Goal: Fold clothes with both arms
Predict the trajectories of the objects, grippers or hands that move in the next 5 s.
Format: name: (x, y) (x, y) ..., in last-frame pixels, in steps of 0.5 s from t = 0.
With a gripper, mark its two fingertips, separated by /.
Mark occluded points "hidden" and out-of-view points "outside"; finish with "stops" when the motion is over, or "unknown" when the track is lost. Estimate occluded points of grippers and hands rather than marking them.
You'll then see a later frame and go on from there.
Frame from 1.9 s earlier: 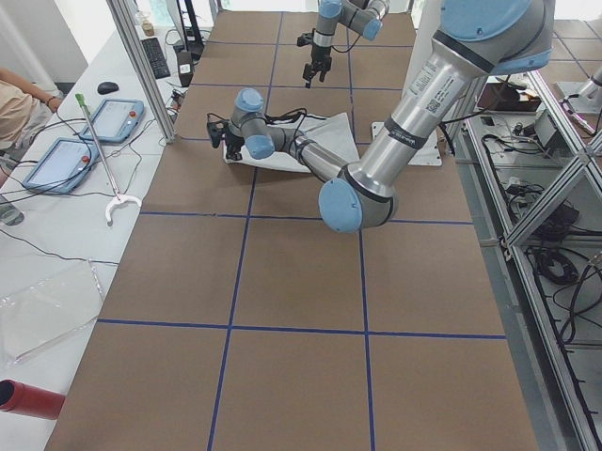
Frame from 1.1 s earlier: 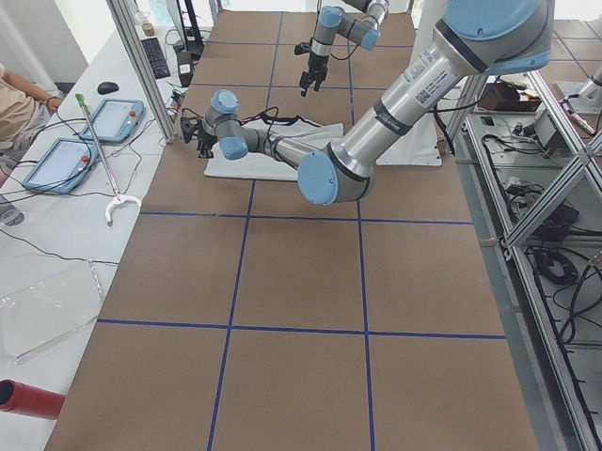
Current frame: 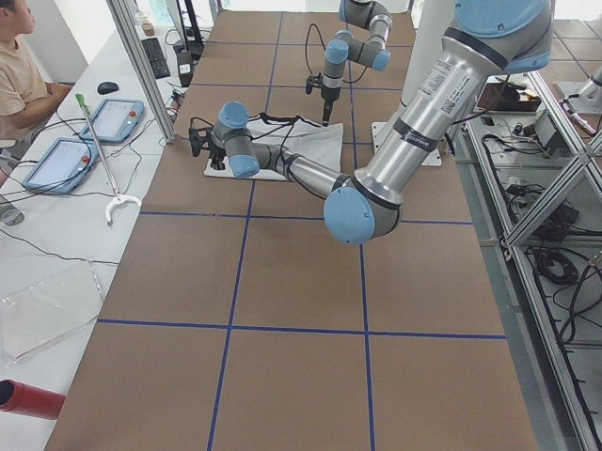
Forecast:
robot's left gripper: (213, 166)/(211, 159) (213, 165)/(212, 157) (215, 166)/(214, 158) (216, 167)/(215, 159) (216, 168)/(215, 160) (218, 169)/(217, 161) (218, 169)/(217, 161) (220, 170)/(218, 161) (221, 170)/(219, 161) (226, 165)/(224, 157) (280, 140)/(276, 131)
robot's right gripper: (325, 126)/(327, 114) (326, 130)/(326, 116) (326, 119)/(325, 105) (322, 120)/(328, 108) (320, 129)/(333, 123) (327, 134)/(340, 128) (328, 135)/(340, 129) (329, 135)/(339, 131) (334, 134)/(335, 134) (332, 124)/(333, 123) (334, 116)/(335, 115)

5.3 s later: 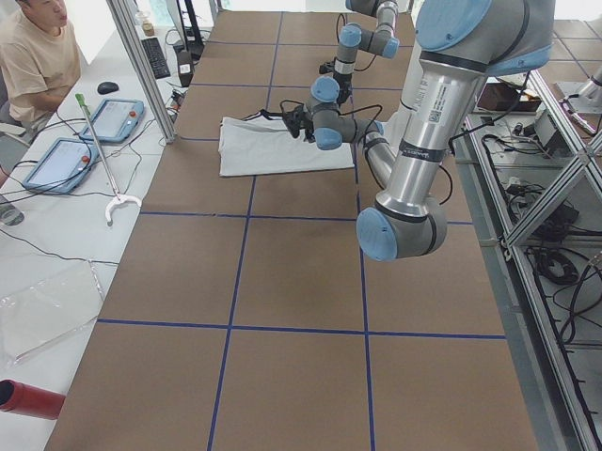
white shirt with black trim: (286, 143) (286, 143) (286, 143) (286, 143) (286, 143) (287, 142) (289, 140) (292, 138) (287, 138) (276, 140) (273, 141)
robot's left gripper: (306, 141)/(300, 130) (336, 160)/(327, 151) (349, 167)/(340, 159) (355, 170)/(346, 163) (353, 167)/(348, 164) (351, 163)/(351, 163) (354, 153)/(354, 153) (356, 134)/(356, 134) (328, 124)/(328, 124) (289, 126)/(289, 126) (270, 136)/(270, 136)
robot's right gripper: (334, 115)/(336, 114) (335, 115)/(336, 114) (336, 115)/(337, 114) (336, 115)/(337, 114) (336, 115)/(337, 114) (337, 115)/(338, 115) (338, 112)/(340, 111) (343, 100)/(344, 99) (318, 90)/(320, 90) (289, 92)/(291, 92) (274, 99)/(276, 99)

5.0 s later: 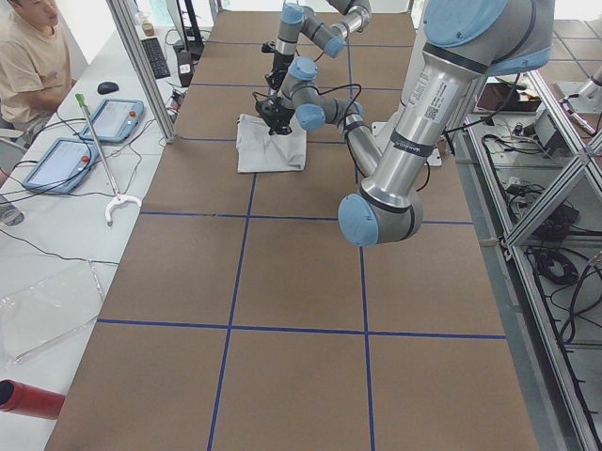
robot's left gripper: (270, 135)/(270, 135) (251, 150)/(250, 149) (232, 161)/(228, 153) (223, 175)/(223, 166) (198, 223)/(204, 214) (195, 269)/(205, 255) (197, 295)/(217, 268) (204, 307)/(222, 277) (218, 313)/(231, 281) (225, 314)/(239, 283) (232, 316)/(244, 284)
robot's right gripper: (275, 99)/(276, 99) (258, 110)/(263, 109) (235, 92)/(248, 88) (236, 71)/(246, 64) (255, 41)/(259, 33) (275, 18)/(276, 10) (293, 15)/(293, 7) (297, 15)/(298, 7) stops

